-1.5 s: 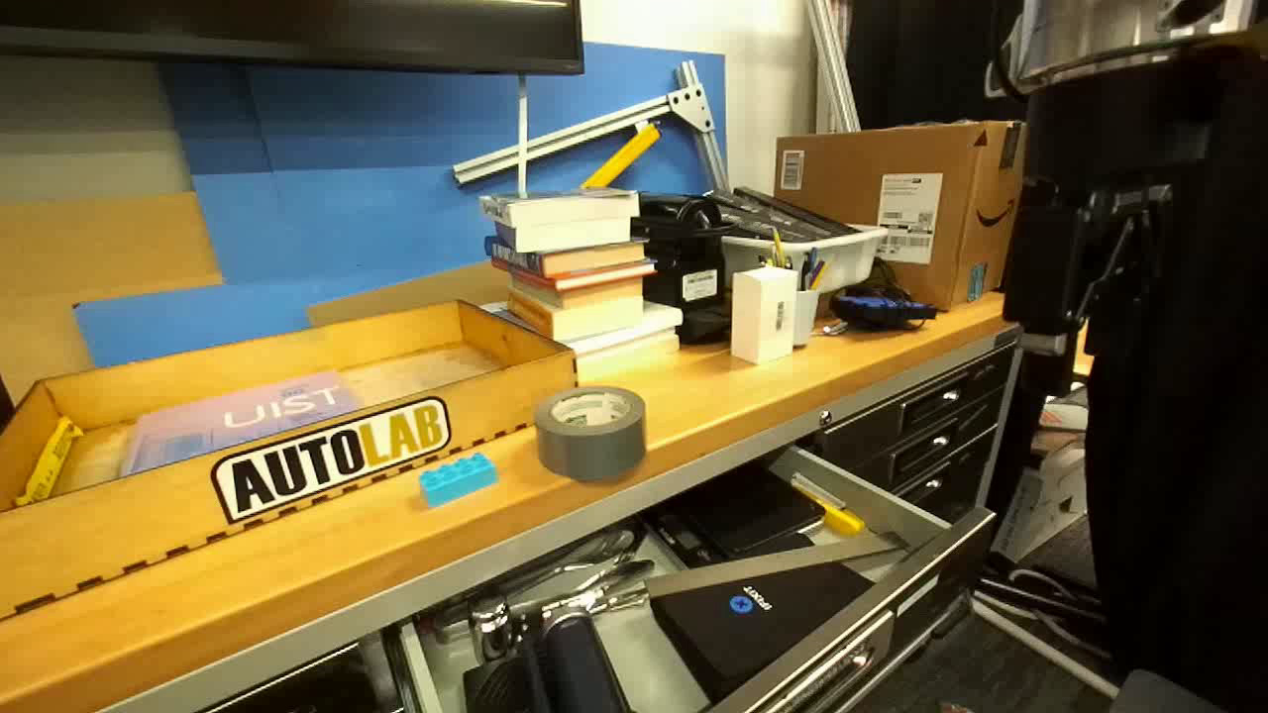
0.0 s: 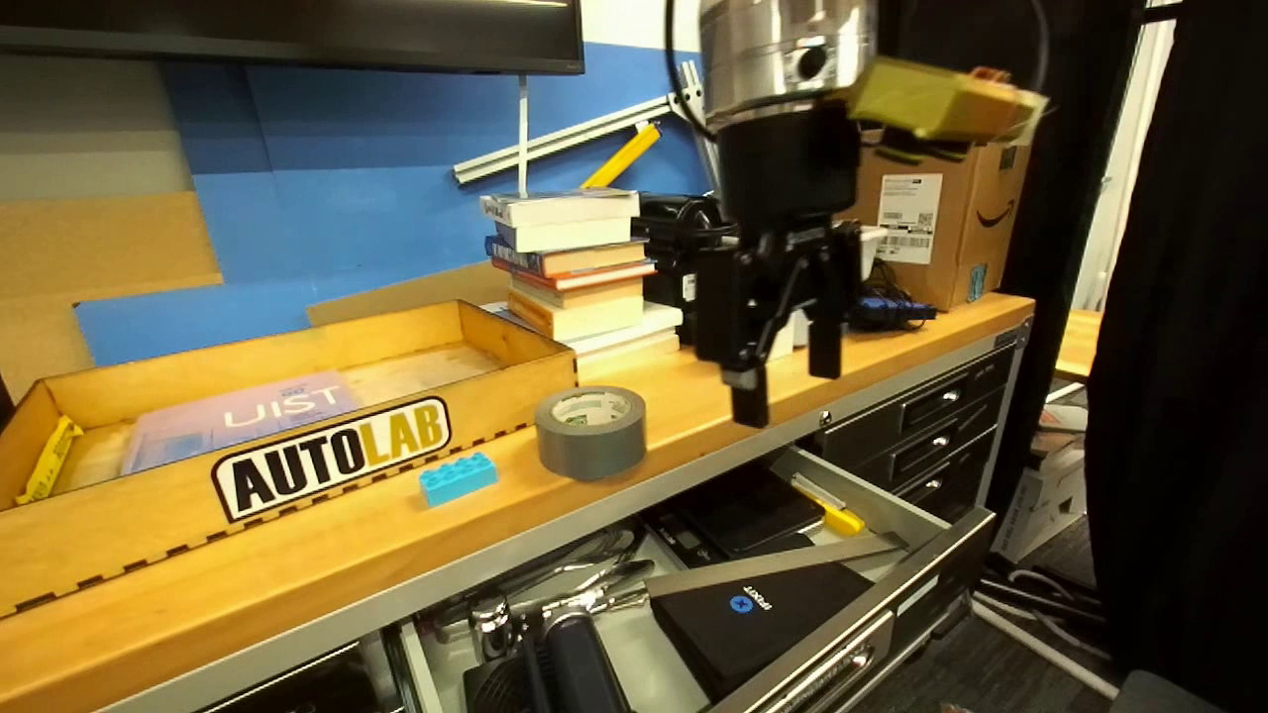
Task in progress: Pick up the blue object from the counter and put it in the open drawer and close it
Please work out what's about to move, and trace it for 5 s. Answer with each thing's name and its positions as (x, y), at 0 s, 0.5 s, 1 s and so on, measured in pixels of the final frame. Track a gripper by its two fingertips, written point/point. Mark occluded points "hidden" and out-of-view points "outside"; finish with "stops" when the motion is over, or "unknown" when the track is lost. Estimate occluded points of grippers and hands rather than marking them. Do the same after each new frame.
blue toy brick: (458, 479) (458, 479) (458, 479) (458, 479) (458, 479) (460, 478) (477, 477) (512, 489) (628, 536) (732, 567) (746, 603)
gripper: (825, 374)/(758, 419) (643, 412)/(560, 457) (544, 434)/(455, 476) (516, 449)/(429, 486) (499, 459)/(411, 492) (504, 455)/(426, 481) (497, 458)/(435, 478) (540, 465)/(476, 490) (656, 518)/(596, 542) (778, 541)/(716, 558) (873, 553)/(793, 578)

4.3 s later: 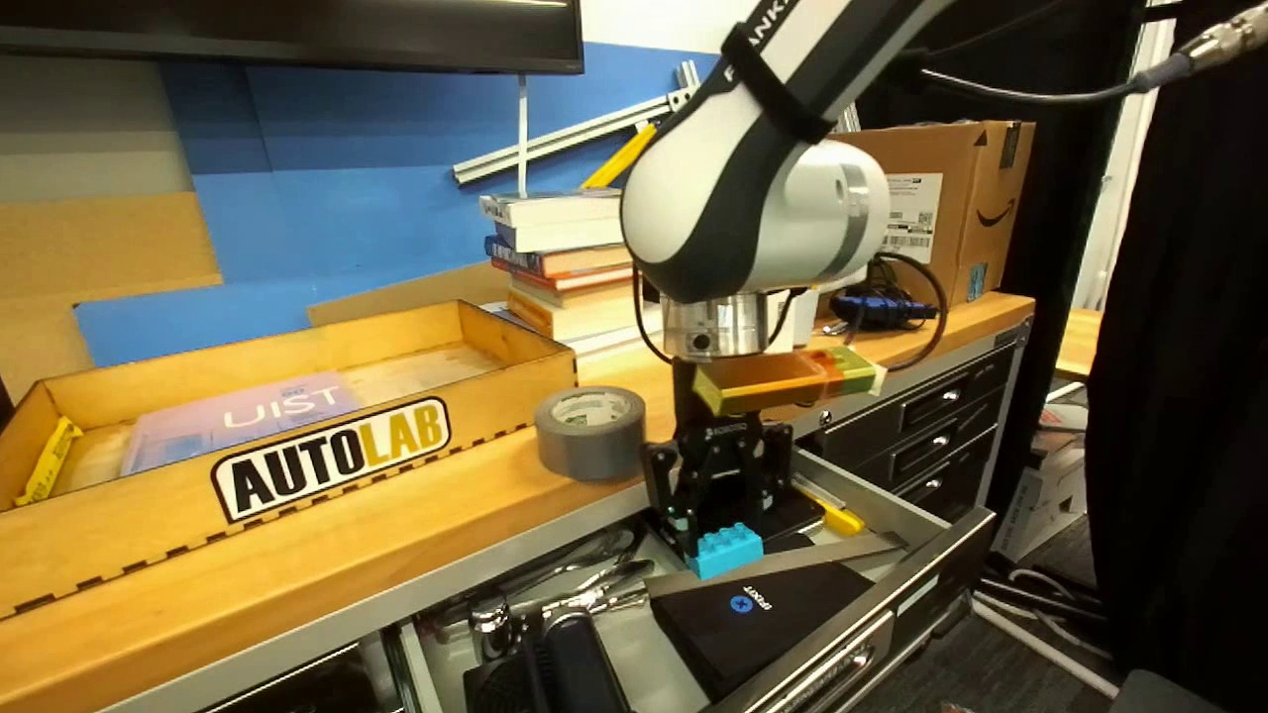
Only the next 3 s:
blue toy brick: (725, 551) (746, 601) (744, 601) (740, 598) (721, 582) (667, 533) hidden
black-fronted metal tool drawer: (697, 604) (697, 604) (693, 601) (689, 598) (672, 587) (626, 560) (600, 544)
gripper: (750, 536)/(693, 553) (834, 540)/(754, 561) (949, 598)/(873, 637) (960, 670)/outside (920, 670)/(845, 711) (844, 578)/(763, 589) (818, 549)/(738, 551)

